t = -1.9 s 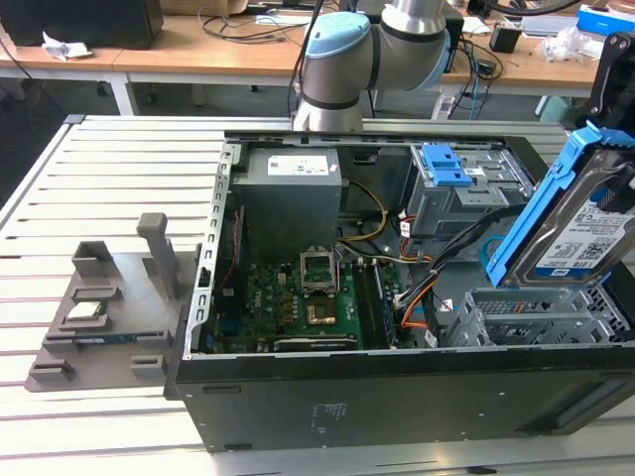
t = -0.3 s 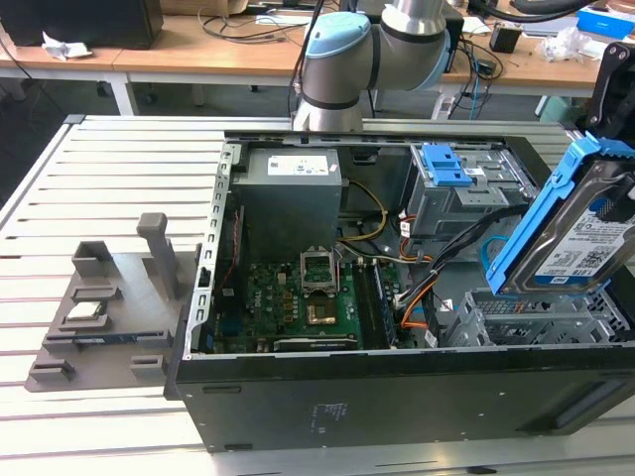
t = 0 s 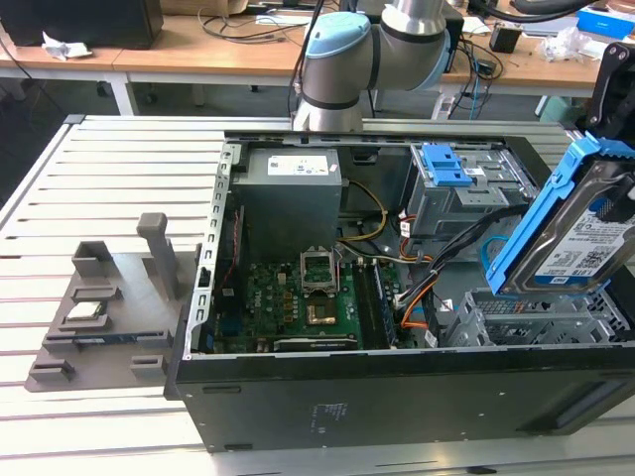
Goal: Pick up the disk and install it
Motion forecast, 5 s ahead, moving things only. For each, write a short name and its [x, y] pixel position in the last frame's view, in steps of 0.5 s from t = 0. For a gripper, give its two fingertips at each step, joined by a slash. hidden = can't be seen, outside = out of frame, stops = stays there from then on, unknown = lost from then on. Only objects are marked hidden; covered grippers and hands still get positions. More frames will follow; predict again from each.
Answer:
hard drive in blue caddy: [583, 220] [583, 220] [579, 226] [573, 237] [567, 244] [561, 251] [556, 257] [553, 262] [544, 273] [531, 296] [520, 315]
black two-finger gripper: [608, 218]/[600, 207] [608, 218]/[600, 207] [603, 225]/[595, 214] [595, 236]/[587, 225] [589, 243]/[581, 233] [583, 251]/[575, 240] [577, 257]/[570, 247] [573, 262]/[566, 251] [564, 273]/[557, 262] [563, 276]/[549, 255] [563, 275]/[542, 247]

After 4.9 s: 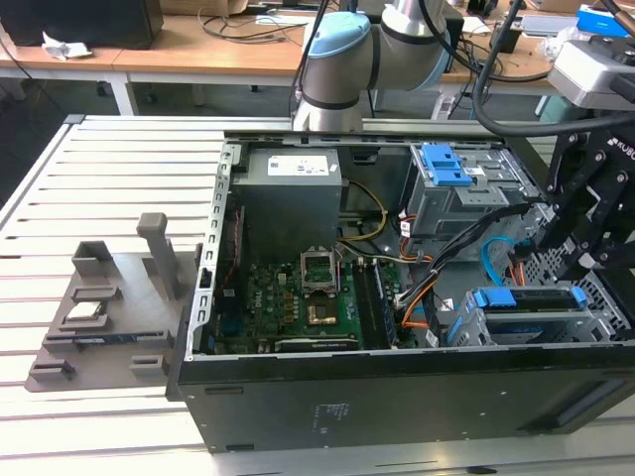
black two-finger gripper: [564, 277]/[542, 246] [559, 270]/[546, 251] [556, 263]/[549, 255] [557, 260]/[550, 252] [555, 244]/[549, 237] [553, 238]/[547, 231] [548, 233]/[542, 226] [544, 230]/[538, 222] [545, 235]/[536, 223] [546, 240]/[535, 223] [547, 245]/[534, 224]

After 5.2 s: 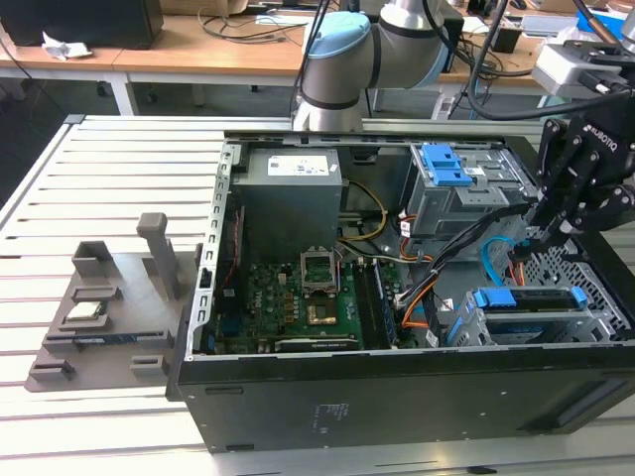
power cable with black connector: [523, 260] [523, 260] [523, 260] [523, 260] [523, 260] [523, 261] [523, 261] [523, 261] [525, 263] [531, 269] [538, 275]
black two-finger gripper: [548, 247]/[534, 224] [546, 251]/[532, 229] [543, 256]/[530, 235] [542, 257]/[529, 237] [540, 256]/[531, 242] [538, 254]/[533, 246] [538, 254]/[533, 246] [538, 254]/[533, 246] [541, 259]/[535, 251] [547, 271]/[542, 264] [554, 284]/[548, 276]

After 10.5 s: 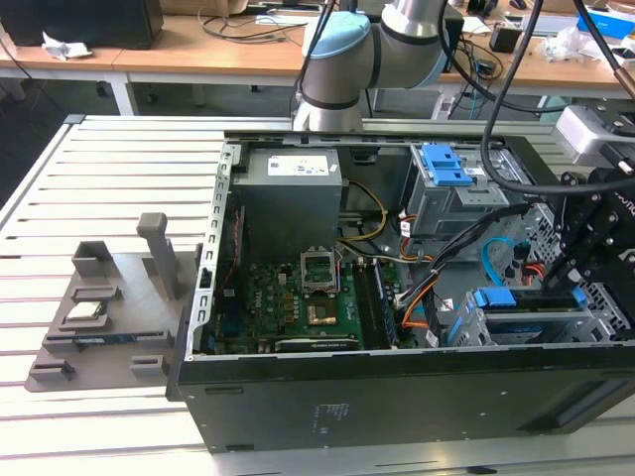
black two-finger gripper: [554, 292]/[548, 284] [553, 293]/[547, 285] [551, 294]/[545, 286] [550, 295]/[544, 287] [551, 295]/[545, 286] [556, 293]/[547, 281] [561, 289]/[551, 274] [566, 279]/[556, 264] [571, 269]/[561, 255] [573, 260]/[563, 246] [567, 259]/[553, 241]

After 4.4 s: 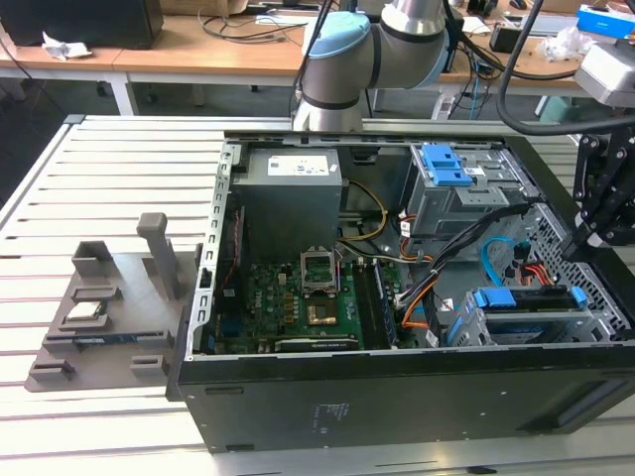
black two-finger gripper: [574, 261]/[565, 247] [568, 259]/[555, 242] [561, 258]/[545, 236] [551, 257]/[534, 234] [534, 258]/[520, 235] [526, 257]/[514, 238] [522, 256]/[513, 241] [518, 255]/[512, 245] [519, 261]/[514, 252] [523, 271]/[517, 262] [526, 281]/[521, 272]

